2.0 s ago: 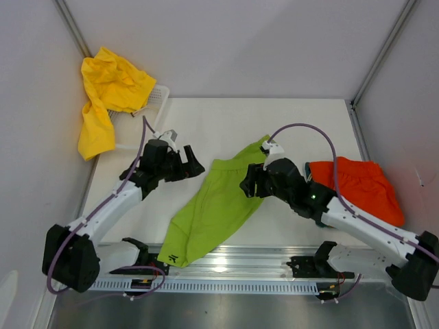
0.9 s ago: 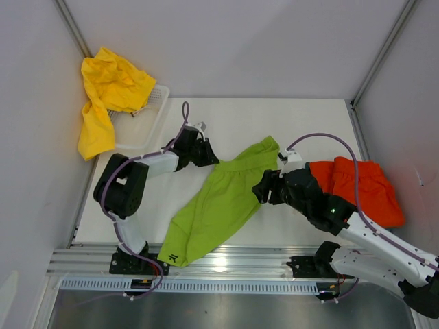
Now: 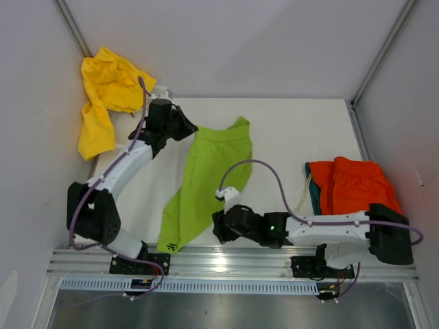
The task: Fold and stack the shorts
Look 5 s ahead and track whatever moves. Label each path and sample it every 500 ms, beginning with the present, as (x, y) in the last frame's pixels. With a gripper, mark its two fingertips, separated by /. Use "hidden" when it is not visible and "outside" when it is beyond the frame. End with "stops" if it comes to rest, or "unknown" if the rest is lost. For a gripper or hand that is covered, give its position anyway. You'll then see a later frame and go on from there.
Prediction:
lime green shorts: (208, 180) (187, 178) (185, 179) (185, 178) (187, 182) (187, 183) (186, 183) (186, 184) (195, 157) (164, 159) (204, 109)
robot's left gripper: (196, 129)/(196, 129) (168, 128)/(168, 128) (163, 126)/(163, 126) (155, 120)/(155, 120) (154, 122)/(154, 122) (153, 122)/(153, 122) (153, 122)/(153, 122) (153, 122)/(153, 122) (135, 84)/(135, 84) (61, 95)/(61, 95) (142, 74)/(142, 74)
robot's right gripper: (214, 231)/(225, 224) (176, 238)/(190, 231) (181, 246)/(191, 243) (211, 221)/(211, 221) (223, 223)/(233, 219) (209, 238)/(218, 235) (205, 247)/(213, 244) (209, 246)/(209, 246) (259, 172)/(259, 172) (284, 175)/(284, 175) (314, 109)/(314, 109)

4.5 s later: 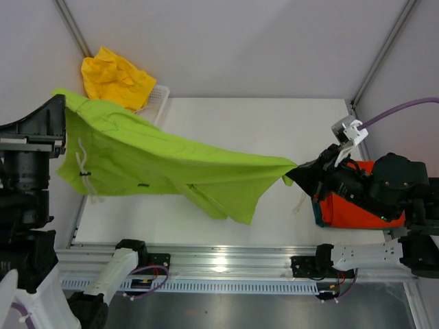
lime green shorts: (161, 159) (208, 104) (248, 60) (230, 121) (225, 169) (213, 194) (201, 218) (205, 222) (213, 196) (219, 173) (225, 162)
robot's left gripper: (63, 91)/(63, 91) (152, 65)/(152, 65) (164, 24)/(164, 24) (161, 102)/(161, 102) (155, 167)/(155, 167) (107, 162)/(107, 162) (47, 218)/(47, 218) (161, 146)/(161, 146) (174, 135)/(174, 135) (179, 102)/(186, 88) (162, 100)/(176, 85)
robot's right gripper: (285, 169)/(285, 169) (319, 95)/(319, 95) (329, 47)/(329, 47) (299, 116)/(299, 116) (288, 182)/(288, 182) (322, 173)/(322, 173) (358, 223)/(358, 223) (284, 153)/(284, 153) (282, 148)/(282, 148) (281, 97)/(297, 107) (281, 133)/(294, 137)

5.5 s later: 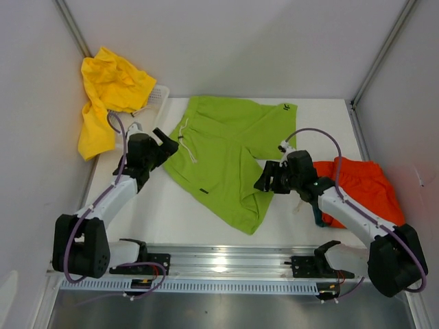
robot's left gripper: (160, 157)/(176, 144) (164, 172)/(178, 159) (166, 177)/(179, 164) (166, 180)/(178, 167) (167, 179)/(178, 166) (166, 179)/(177, 166) (166, 179)/(177, 166) (166, 179)/(177, 166) (182, 187)/(194, 179) (228, 207)/(242, 205) (249, 218)/(263, 216)
robot's right gripper: (255, 186)/(268, 187) (248, 190)/(258, 197) (243, 190)/(250, 196) (250, 185)/(250, 185) (275, 168)/(277, 170) (280, 163)/(287, 175) (275, 165)/(280, 177) (275, 161)/(280, 175) (269, 163)/(275, 177) (262, 161)/(267, 173) (260, 158)/(264, 169)

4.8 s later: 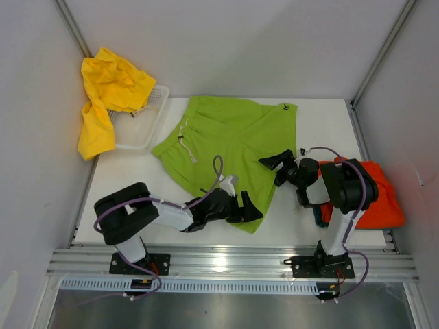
robot's left gripper: (248, 216)/(263, 215) (255, 223)/(265, 219) (252, 224)/(263, 220) (251, 218)/(267, 216) (190, 169)/(207, 161) (157, 175)/(170, 161) stops
robot's right gripper: (260, 159)/(264, 170) (266, 154)/(269, 165) (282, 150)/(288, 162) (288, 157)/(299, 172) (272, 175)/(288, 183) (256, 211)/(271, 207) (254, 230)/(269, 223) (253, 228)/(265, 220) (250, 234)/(260, 226) (250, 237)/(254, 233) (247, 242)/(249, 240)

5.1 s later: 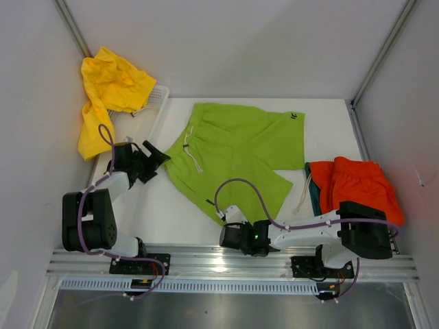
lime green shorts: (235, 160) (235, 160) (235, 160) (236, 160) (235, 161) (234, 161) (230, 164) (223, 172) (216, 179) (208, 179) (212, 170)
robot's left gripper: (157, 172)/(169, 158) (157, 169)/(169, 154) (162, 166)/(169, 154) (164, 156)/(164, 156) (161, 160)/(161, 160) (161, 162)/(161, 162) (159, 159)/(159, 159) (154, 160)/(154, 160) (131, 164)/(131, 164) (124, 169)/(124, 169) (123, 163)/(123, 163)
robot's right gripper: (245, 243)/(248, 240) (235, 240)/(240, 235) (242, 248)/(249, 242) (255, 256)/(264, 248) (252, 250)/(261, 241) (247, 242)/(255, 234) (251, 243)/(252, 241) (240, 255)/(240, 255) (240, 263)/(240, 263) (238, 234)/(238, 234) (266, 172)/(266, 172)

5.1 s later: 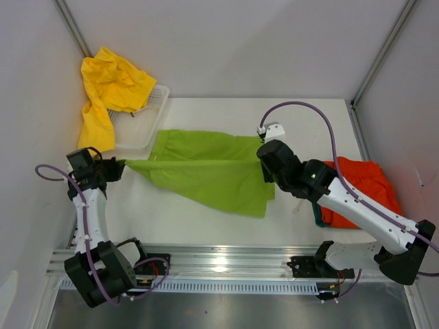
lime green shorts: (213, 168) (213, 163) (213, 157) (214, 154) (217, 147) (220, 140) (218, 141) (218, 141) (218, 141) (224, 149) (236, 158)
robot's left gripper: (124, 162)/(124, 162) (128, 149)/(128, 149) (138, 139)/(138, 139) (145, 125)/(145, 125) (155, 119)/(155, 119) (154, 123)/(156, 113) (151, 124)/(158, 104) (148, 117)/(160, 97) (146, 127)/(161, 107) (149, 139)/(164, 120) (155, 144)/(172, 127)
robot's right gripper: (269, 165)/(269, 165) (271, 143)/(271, 143) (274, 135)/(274, 135) (276, 129)/(276, 129) (275, 120)/(275, 120) (263, 103)/(268, 102) (269, 125)/(285, 127) (268, 137)/(283, 141) (268, 141)/(279, 143) (274, 152)/(274, 152) (283, 169)/(299, 171)

